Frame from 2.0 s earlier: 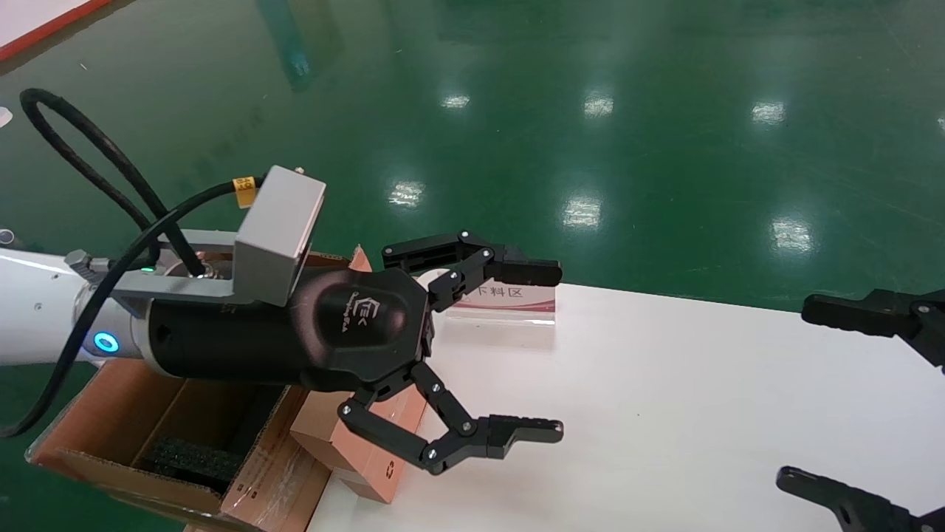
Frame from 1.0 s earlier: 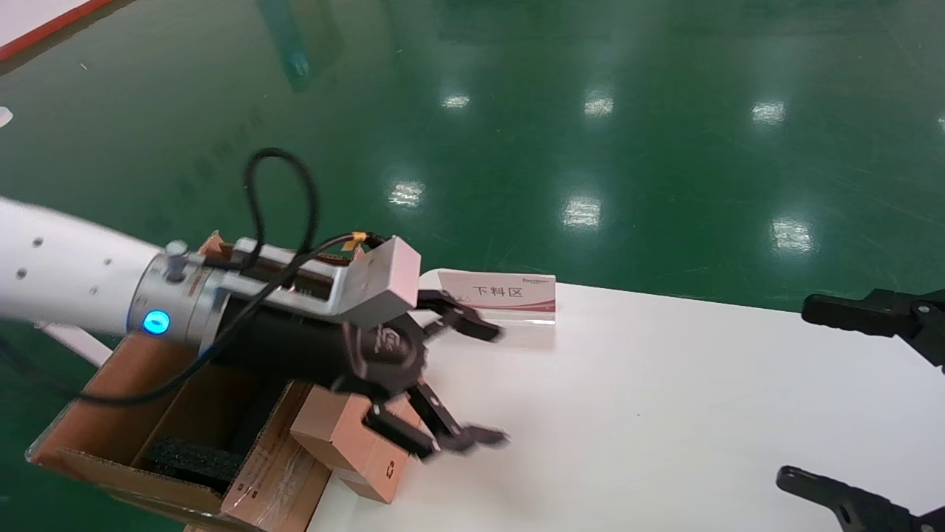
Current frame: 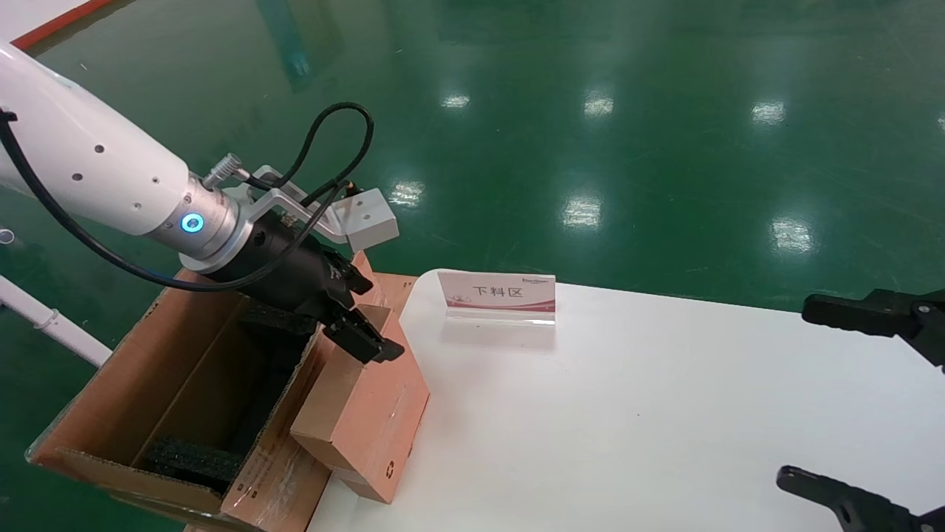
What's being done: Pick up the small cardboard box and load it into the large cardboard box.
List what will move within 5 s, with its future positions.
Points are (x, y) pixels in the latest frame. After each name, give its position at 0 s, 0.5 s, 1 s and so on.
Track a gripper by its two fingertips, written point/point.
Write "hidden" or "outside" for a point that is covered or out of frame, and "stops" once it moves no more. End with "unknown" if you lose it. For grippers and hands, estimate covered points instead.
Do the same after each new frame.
small cardboard box: (365, 405) (365, 405) (363, 404) (362, 402) (358, 402) (353, 402) (351, 402) (349, 288) (272, 212) (201, 236) (187, 322)
robot's left gripper: (410, 356)/(392, 299) (385, 378)/(366, 322) (378, 397)/(359, 342) (373, 398)/(353, 343) (374, 397)/(355, 345) (373, 391)/(360, 354) (373, 379)/(365, 358) (352, 263)/(341, 247) (264, 159)/(250, 144) (211, 214)/(198, 199) (208, 299)/(196, 287)

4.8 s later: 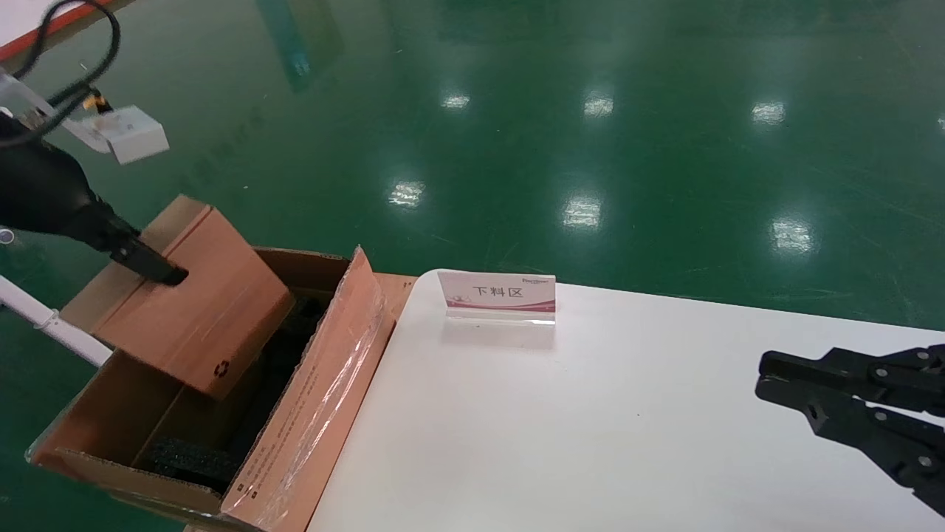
small cardboard box: (180, 299) (196, 358) (173, 352) (162, 346) (155, 341) (162, 349) (170, 357) (183, 370) (222, 400) (238, 412) (238, 412)
robot's left gripper: (205, 270)/(193, 256) (212, 320)/(200, 309) (194, 319)/(181, 308) (185, 315)/(172, 305) (177, 312)/(164, 301) (182, 315)/(171, 306) (190, 330)/(180, 322) (194, 336)/(183, 327) (197, 338)/(177, 322) (239, 298)/(210, 269) (354, 208)/(322, 166)

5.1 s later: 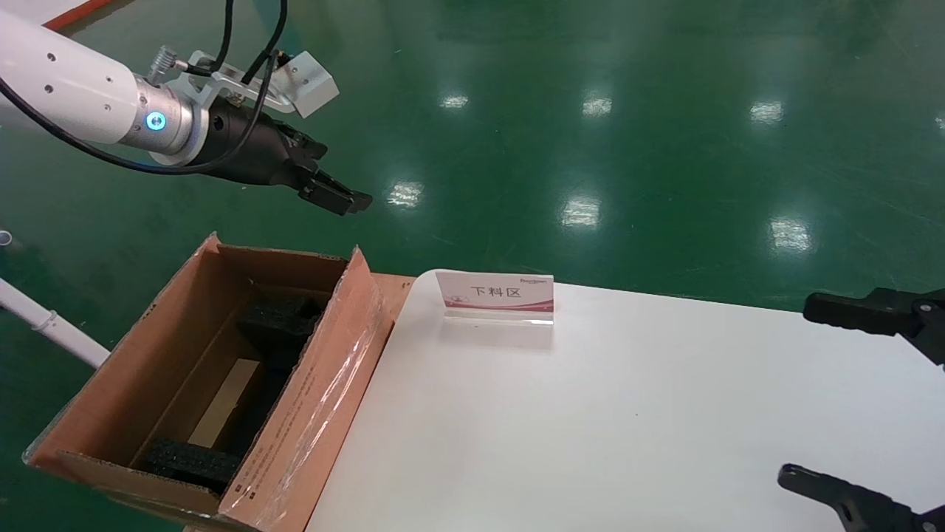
robot's left gripper: (371, 204)/(339, 161) (451, 250)/(425, 201) (528, 313)/(508, 252) (579, 369)/(566, 282) (577, 425)/(578, 294) (558, 451)/(564, 296) (563, 446)/(568, 296) stops

